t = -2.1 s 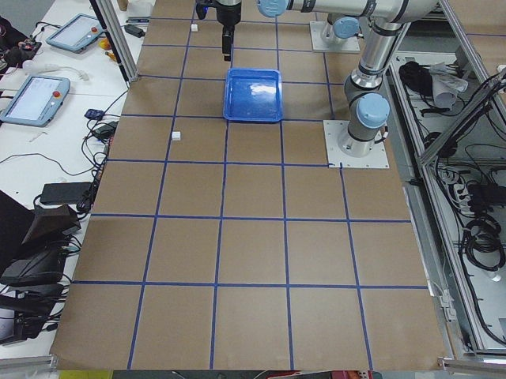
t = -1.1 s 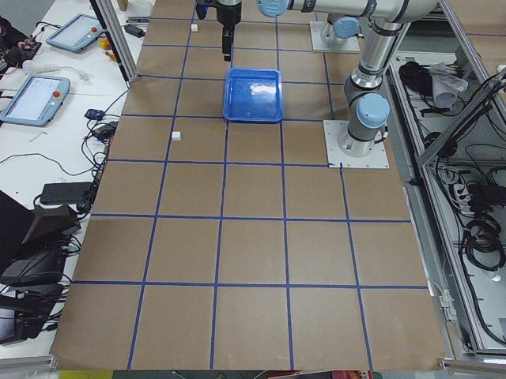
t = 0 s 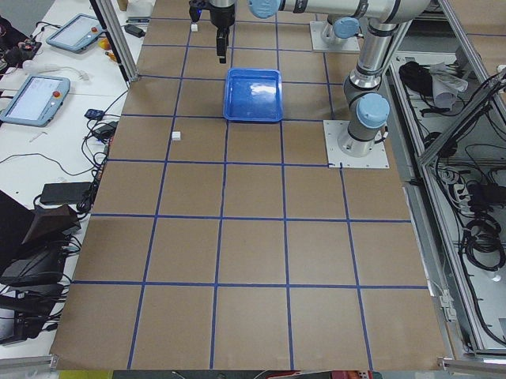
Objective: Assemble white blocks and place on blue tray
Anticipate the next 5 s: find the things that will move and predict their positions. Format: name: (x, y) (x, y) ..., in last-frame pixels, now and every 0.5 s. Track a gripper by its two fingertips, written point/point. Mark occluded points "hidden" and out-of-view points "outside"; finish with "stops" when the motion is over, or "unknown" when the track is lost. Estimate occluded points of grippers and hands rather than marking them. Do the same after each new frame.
small white block: (176, 136) (176, 136) (176, 136) (176, 136) (176, 136) (179, 131) (197, 116) (226, 96) (239, 93) (250, 92) (257, 92)
robot's left gripper: (220, 67)/(223, 51) (193, 100)/(196, 83) (179, 129)/(181, 112) (177, 141)/(180, 125) (177, 143)/(180, 129) (179, 138)/(180, 132) (196, 117)/(197, 111) (230, 99)/(230, 93) (251, 91)/(250, 86) (255, 94)/(254, 89) (257, 95)/(255, 90)
robot's right gripper: outside outside outside outside outside (211, 4)/outside (204, 9)/(189, 6) (202, 14)/(186, 12) (198, 17)/(183, 15) (200, 23)/(184, 23) (201, 26)/(186, 26)

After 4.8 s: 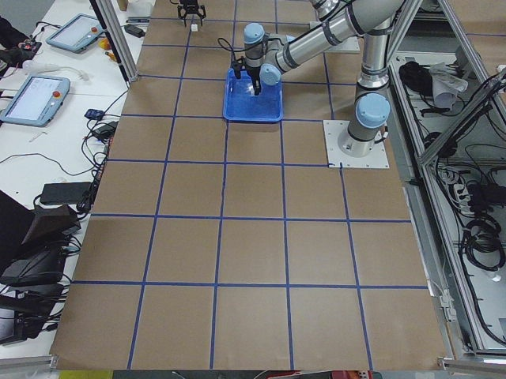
small white block: (257, 91) (257, 94) (257, 96) stops
small white block: (195, 28) (195, 28) (195, 26) (196, 20) (198, 14) (211, 13) (225, 18) (234, 27) (240, 36) hidden hidden
robot's left gripper: (256, 95)/(255, 89) (257, 97)/(256, 90) (257, 99)/(256, 88) (256, 100)/(256, 88) (256, 101)/(256, 89) (252, 102)/(252, 90) (251, 101)/(251, 89) (253, 102)/(251, 89) (254, 105)/(250, 92) (255, 105)/(253, 99) (255, 99)/(255, 99)
robot's right gripper: (201, 25)/(186, 26) (200, 27)/(188, 27) (197, 27)/(192, 27) (198, 22)/(192, 22) (201, 14)/(195, 15) (214, 13)/(207, 14) (229, 17)/(222, 18) (240, 29)/(233, 29) (244, 44)/(237, 44) (248, 56)/(241, 55) (251, 67)/(244, 66)

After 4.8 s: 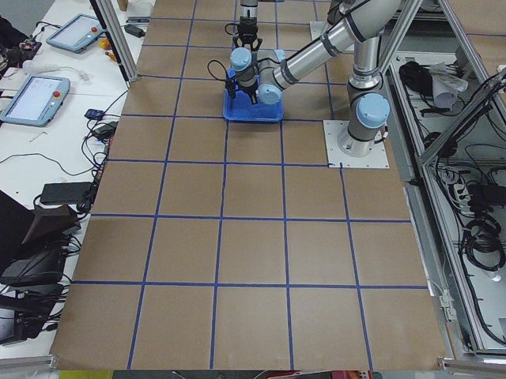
robot's right gripper: (250, 62)/(243, 62) (252, 72)/(245, 72) (255, 78)/(248, 77) (255, 83)/(248, 82) (254, 85)/(247, 85) (255, 86)/(249, 86) (256, 87)/(249, 86) (257, 87)/(250, 87) (262, 86)/(246, 84) (262, 84)/(245, 82) (261, 78)/(244, 75)

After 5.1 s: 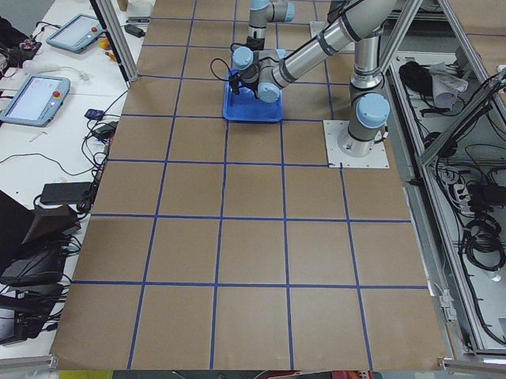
robot's left gripper: (258, 94)/(258, 94) (258, 93)/(258, 93) (257, 93)/(257, 93) (256, 94)/(256, 94) (255, 94)/(255, 94) (255, 93)/(255, 93) (255, 93)/(255, 93) (254, 92)/(254, 92) (245, 88)/(245, 88) (240, 87)/(240, 87) (243, 84)/(243, 84)
robot's right gripper: (261, 77)/(244, 74) (261, 76)/(244, 73) (258, 66)/(244, 60) (254, 49)/(245, 41) (242, 23)/(237, 14) (243, 12)/(243, 2) (249, 2)/outside outside outside outside outside

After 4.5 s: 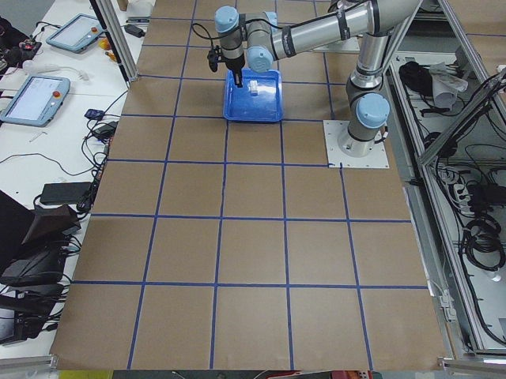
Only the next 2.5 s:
robot's left gripper: (240, 87)/(240, 87) (243, 83)/(243, 83) (240, 70)/(241, 66) (231, 60)/(234, 46) stops

